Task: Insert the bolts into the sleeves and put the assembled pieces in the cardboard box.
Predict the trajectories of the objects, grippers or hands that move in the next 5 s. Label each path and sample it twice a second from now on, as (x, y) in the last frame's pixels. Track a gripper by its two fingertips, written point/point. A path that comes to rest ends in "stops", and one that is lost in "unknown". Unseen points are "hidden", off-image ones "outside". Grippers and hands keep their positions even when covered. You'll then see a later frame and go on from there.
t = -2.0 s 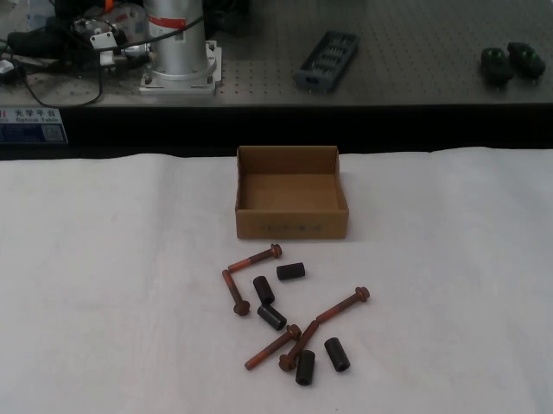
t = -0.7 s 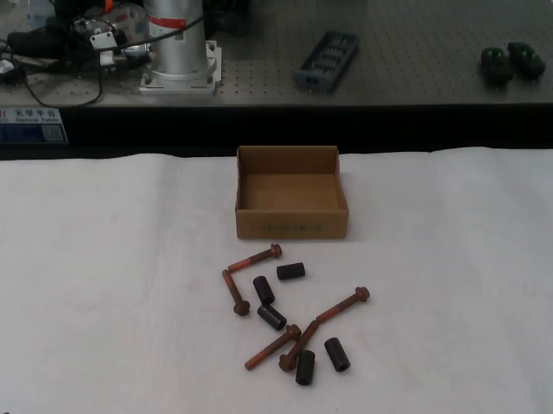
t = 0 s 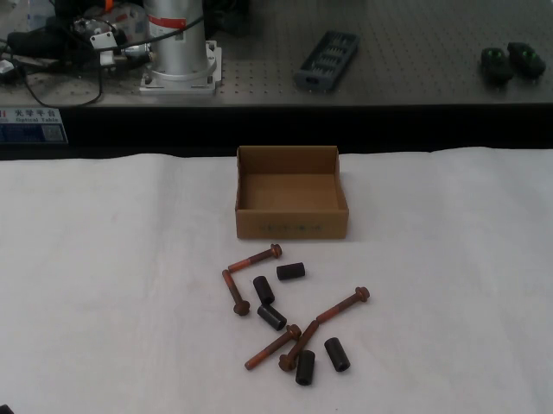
left gripper: (9, 411)/(5, 408) (10, 409)/(5, 404) (20, 409)/(14, 403) (29, 390)/(22, 384) (32, 382)/(26, 377) (32, 382)/(26, 377) (29, 381)/(23, 376) (25, 380)/(19, 374) (25, 375)/(17, 371) (30, 367)/(18, 365) (36, 359)/(19, 359)
right gripper: outside (546, 359)/(550, 348) (434, 276)/(442, 270) (359, 291)/(372, 282) (323, 328)/(341, 314) (324, 357)/(343, 341) (327, 362)/(345, 348) (327, 362)/(343, 350) (336, 360)/(350, 350) (357, 355)/(371, 345) (379, 351)/(392, 341)

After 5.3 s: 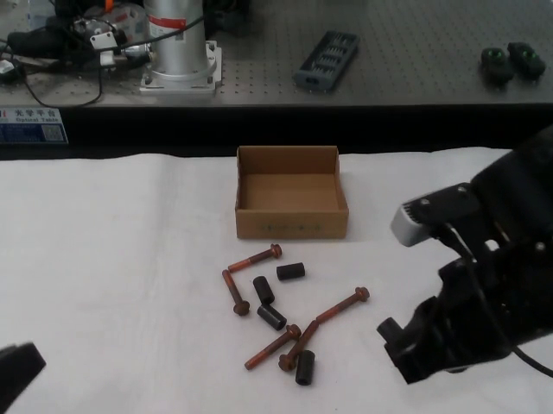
black cylindrical sleeve: (397, 337) (432, 328) (466, 314) (493, 303) (493, 303) (493, 303) (493, 303) (483, 298) (471, 292) (410, 226) (379, 183)
rusty flange bolt: (273, 347) (273, 347) (273, 347) (273, 347) (273, 346) (271, 345) (268, 343) (287, 294) (311, 234) (336, 104) (349, 97)
black cylindrical sleeve: (271, 317) (271, 317) (271, 317) (272, 316) (276, 312) (280, 307) stops
left gripper: (39, 354)/(20, 355) (108, 348)/(100, 338) (191, 355)/(194, 330) (263, 363)/(275, 328) (283, 372)/(291, 339) (282, 377)/(288, 341) (277, 355)/(276, 340) (296, 297)/(293, 288) (322, 232)/(317, 223) (349, 91)/(342, 86) (361, 82)/(354, 78)
right gripper: (391, 348)/(405, 338) (425, 342)/(440, 331) (458, 331)/(472, 319) (485, 322)/(499, 310) (485, 322)/(499, 310) (485, 322)/(499, 310) (485, 322)/(499, 310) (475, 316)/(489, 305) (463, 310)/(477, 298) (402, 243)/(415, 232) (371, 199)/(383, 189)

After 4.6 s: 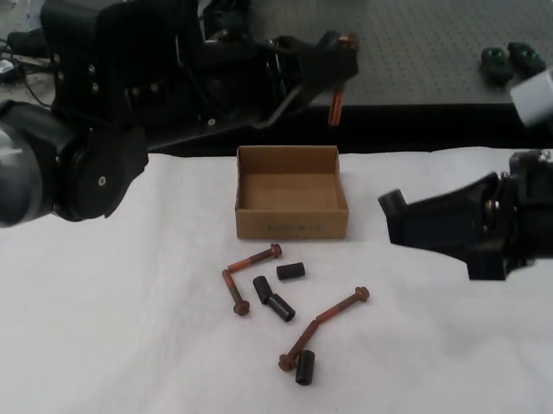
black cylindrical sleeve: (397, 213) (374, 176) (372, 167) (368, 157) (366, 147) (367, 137) (368, 127) (374, 124) (386, 120) (389, 127) (391, 126)
rusty flange bolt: (341, 78) (351, 102) (356, 72) (361, 64) (366, 57) (370, 54) (374, 52) (377, 52) (384, 73) (386, 103) (391, 123)
left gripper: (354, 63)/(347, 59) (363, 86)/(356, 83) (369, 55)/(362, 53) (374, 46)/(367, 44) (379, 38)/(372, 36) (384, 36)/(377, 35) (388, 34)/(382, 34) (391, 35)/(384, 34) (394, 56)/(387, 55) (394, 85)/(387, 83) (388, 81)/(369, 88)
right gripper: (390, 229)/(403, 218) (366, 191)/(378, 181) (363, 183)/(376, 173) (360, 172)/(372, 163) (357, 162)/(369, 154) (357, 151)/(370, 143) (358, 142)/(371, 133) (365, 138)/(377, 129) (377, 135)/(388, 125) (381, 143)/(392, 134) (384, 142)/(395, 134)

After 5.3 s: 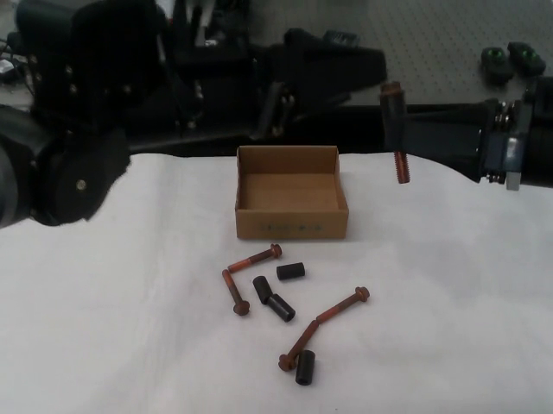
black cylindrical sleeve: (394, 119) (370, 135) (313, 116) (287, 174) (271, 191) (261, 194) stops
rusty flange bolt: (397, 132) (372, 145) (314, 123) (288, 179) (275, 196) (266, 199) stops
left gripper: (384, 66)/(352, 83) (256, 130)/(240, 133) (189, 184)/(181, 181) (188, 185)/(181, 182) (181, 184)/(174, 181) (164, 194)/(157, 191) (141, 236)/(135, 233) (151, 281)/(144, 278) (165, 245)/(158, 242) stops
right gripper: (386, 135)/(397, 127) (360, 148)/(372, 140) (302, 121)/(312, 114) (279, 179)/(288, 167) (279, 181)/(288, 160) (315, 200)/(322, 183) (398, 281)/(406, 270) (475, 361)/(490, 344) (455, 313)/(452, 303) (399, 303)/(375, 283) (365, 312)/(340, 292)

